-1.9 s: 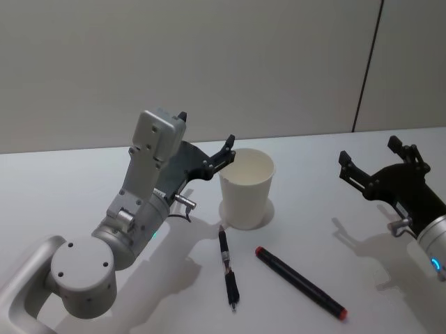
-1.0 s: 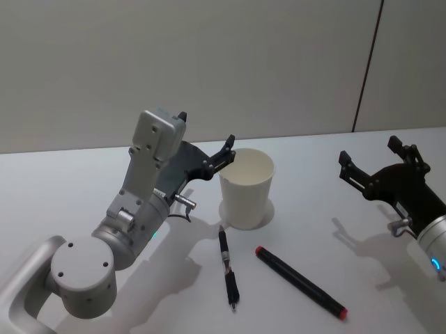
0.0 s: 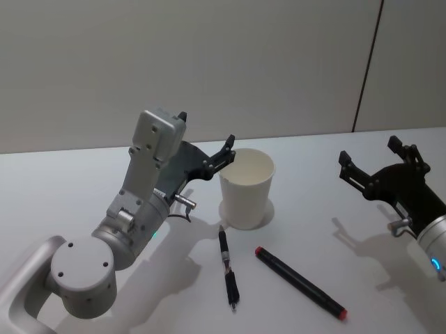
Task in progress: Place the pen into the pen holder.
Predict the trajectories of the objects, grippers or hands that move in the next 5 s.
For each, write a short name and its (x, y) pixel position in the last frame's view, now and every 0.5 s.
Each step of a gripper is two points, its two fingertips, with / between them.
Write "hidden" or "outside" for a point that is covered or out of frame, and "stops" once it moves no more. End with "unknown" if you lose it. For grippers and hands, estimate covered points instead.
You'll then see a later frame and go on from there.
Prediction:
robot's right gripper: (343, 154)/(390, 139) (348, 152)/(395, 137) (353, 170)/(397, 155) (329, 201)/(368, 179) (292, 234)/(326, 203) (274, 248)/(307, 213) (268, 255)/(302, 221) (269, 267)/(304, 235) (268, 269)/(303, 239) (266, 269)/(302, 241) (267, 266)/(297, 244)

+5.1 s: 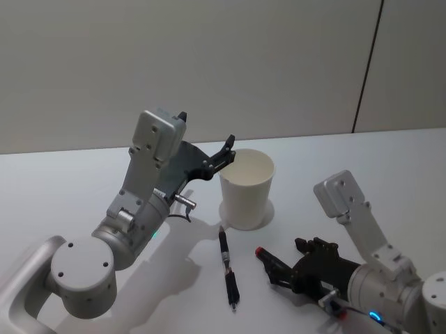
black marker with red ends: (301, 283) (300, 284) (300, 285) (300, 285) (299, 286) (302, 284) (308, 281) (311, 277) (319, 263) (326, 249) (342, 200)
robot's right gripper: (268, 266)/(297, 244) (269, 265)/(295, 246) (271, 263)/(293, 247) (273, 262)/(292, 249) (275, 261)/(290, 250) (278, 260)/(289, 252) (280, 259)/(288, 253) (280, 259)/(287, 254) (280, 256)/(287, 251) (294, 231)/(301, 225) (314, 183)/(321, 175)

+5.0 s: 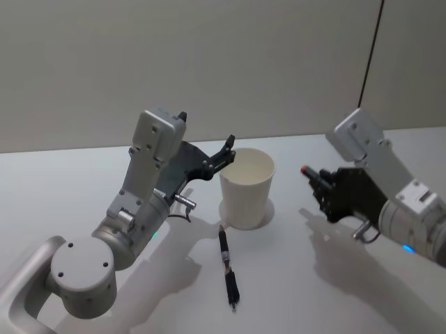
black marker with red ends: (342, 200) (350, 148) (332, 97) (299, 74) (266, 51) (288, 78) (297, 96) (286, 99) (271, 95) (258, 105) (250, 104)
robot's right gripper: (314, 183)/(321, 175) (324, 130)/(331, 122) (305, 75)/(313, 66) (254, 31)/(261, 22) (240, 32)/(248, 22) (273, 63)/(282, 55) (284, 83)/(293, 76) (269, 80)/(279, 75) (254, 74)/(263, 69) (242, 86)/(251, 81) (232, 83)/(242, 78)

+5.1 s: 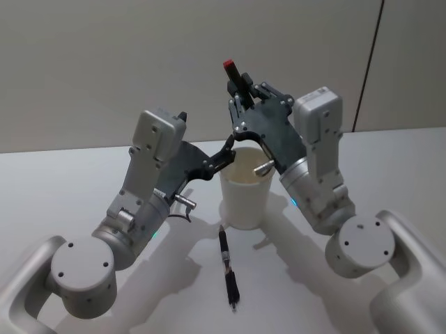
black marker with red ends: (249, 103) (246, 109) (243, 115) (241, 169) (237, 173) stops
robot's right gripper: (232, 82)/(241, 77) (228, 89)/(238, 84) (225, 96)/(234, 91) (220, 99)/(236, 90) (209, 105)/(246, 84) (207, 105)/(253, 79) (249, 69)/(300, 45) (306, 39)/(360, 21) (324, 29)/(380, 12) (330, 26)/(386, 9) (332, 25)/(388, 9)

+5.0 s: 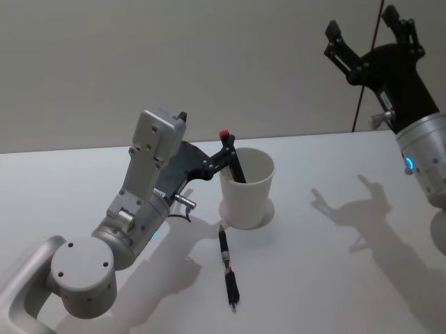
robot's left gripper: (185, 117)/(230, 140) (185, 117)/(230, 140) (185, 117)/(230, 140) (185, 117)/(230, 140) (185, 117)/(230, 140) (185, 117)/(230, 140) (175, 108)/(223, 131) (165, 116)/(216, 139) (172, 151)/(221, 172) (199, 198)/(245, 219) (216, 221)/(260, 245)
robot's right gripper: (332, 25)/(388, 9) (332, 24)/(388, 8) (332, 24)/(388, 8) (331, 22)/(387, 6) (334, 22)/(386, 11) (364, 57)/(414, 55) (392, 98)/(441, 104) (400, 111)/outside (402, 115)/outside stops

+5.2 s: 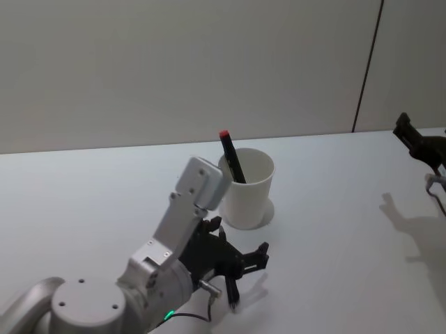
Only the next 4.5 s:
robot's left gripper: (219, 224)/(263, 250) (222, 233)/(265, 260) (212, 239)/(257, 261) (206, 244)/(251, 264) (204, 245)/(250, 264) (204, 250)/(249, 270) (204, 254)/(249, 274) (211, 258)/(245, 273) (212, 259)/(242, 273) (214, 261)/(240, 272)

